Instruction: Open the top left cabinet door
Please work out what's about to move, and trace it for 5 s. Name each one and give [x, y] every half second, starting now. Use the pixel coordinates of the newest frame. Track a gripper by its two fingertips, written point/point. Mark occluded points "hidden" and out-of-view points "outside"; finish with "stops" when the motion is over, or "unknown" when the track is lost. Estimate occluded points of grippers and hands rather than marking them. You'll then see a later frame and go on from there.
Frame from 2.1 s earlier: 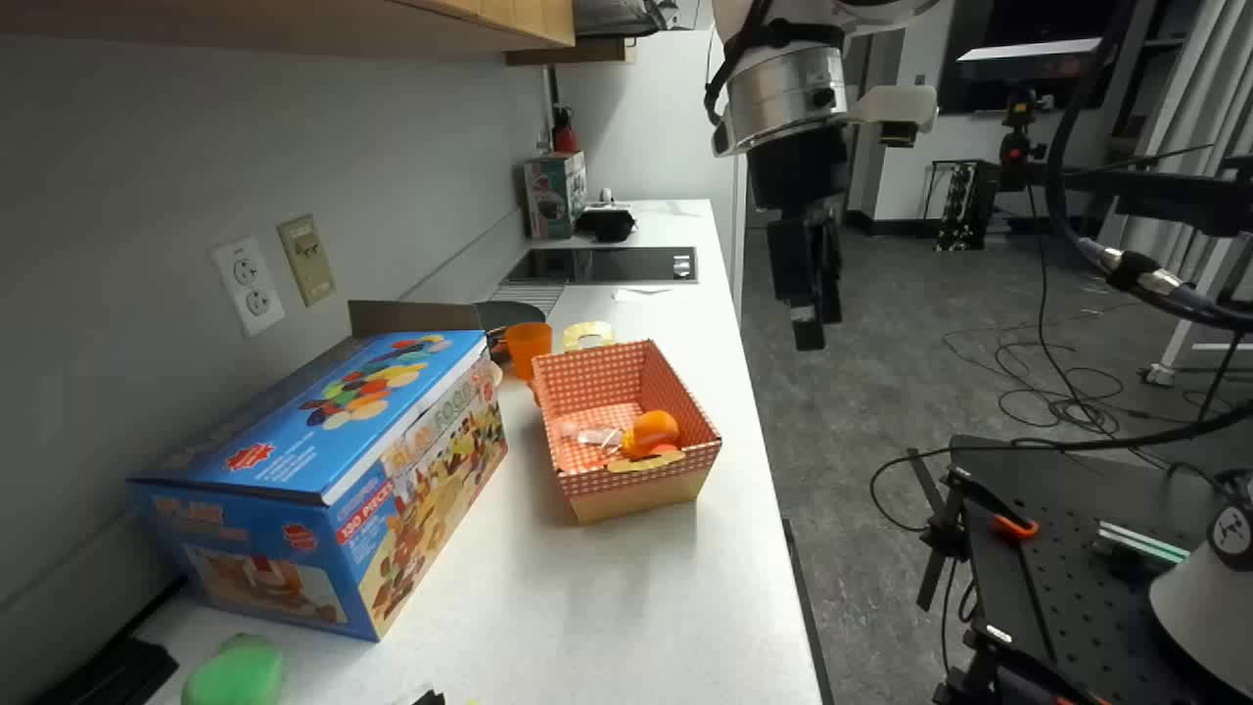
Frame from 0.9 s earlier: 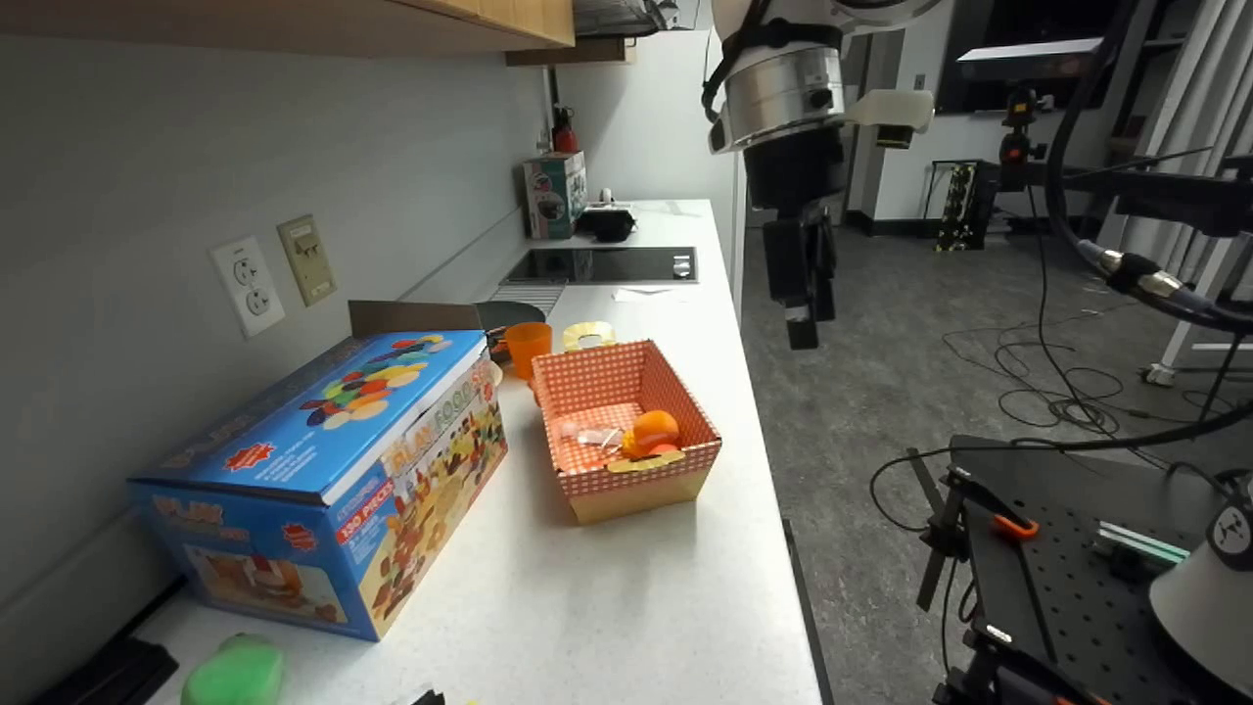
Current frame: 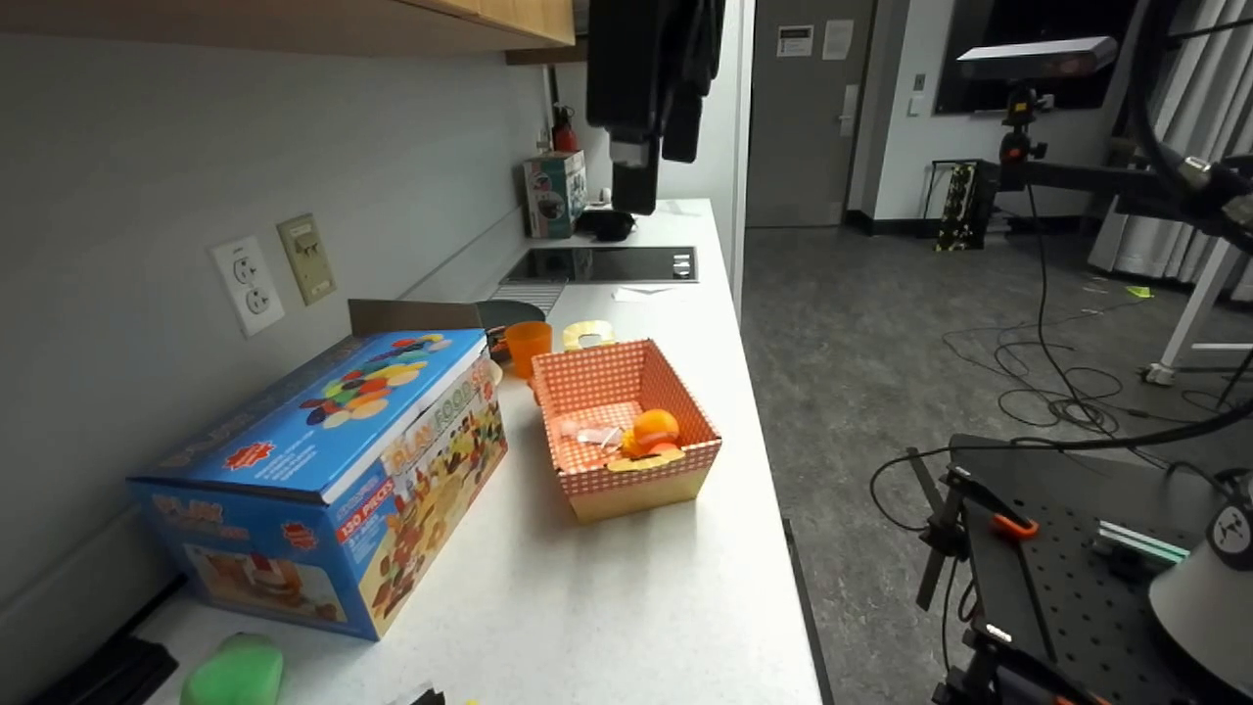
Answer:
black robot gripper: [634, 210]/[677, 159] [640, 163]/[689, 125] outside outside outside outside outside outside outside outside outside

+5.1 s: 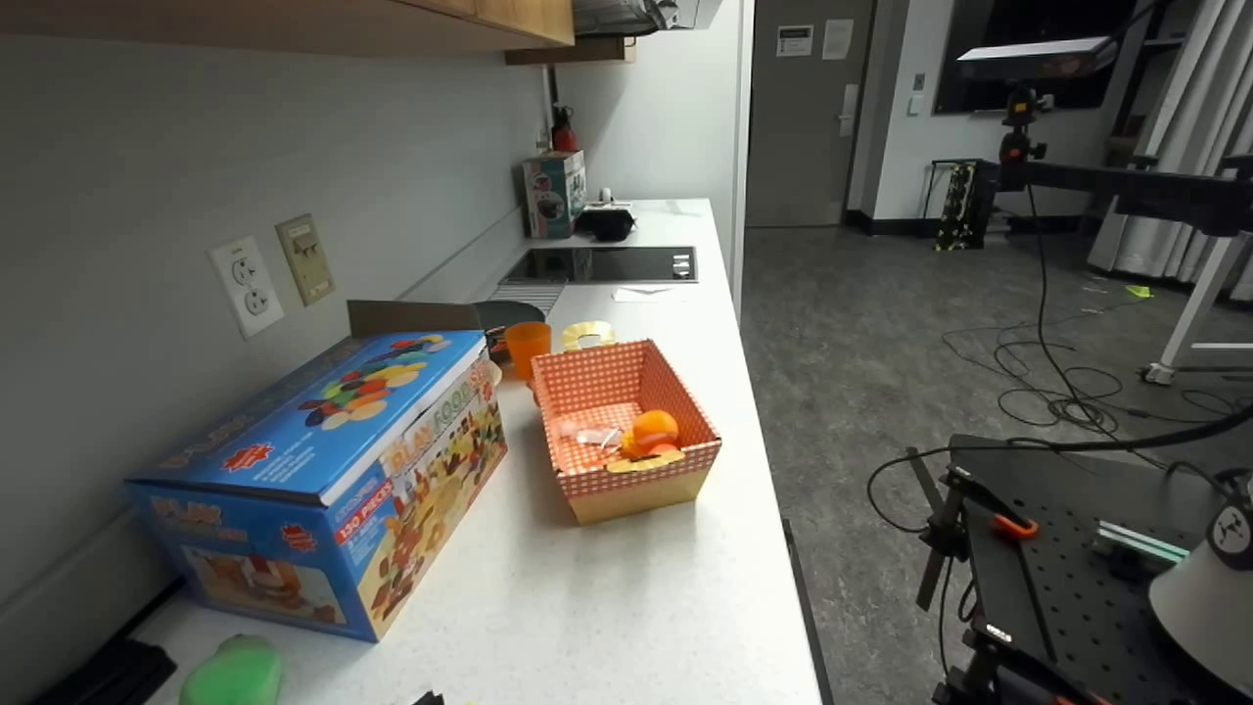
wooden cabinet door: [446, 6] [456, 6] [509, 4] hidden hidden hidden hidden hidden hidden hidden hidden

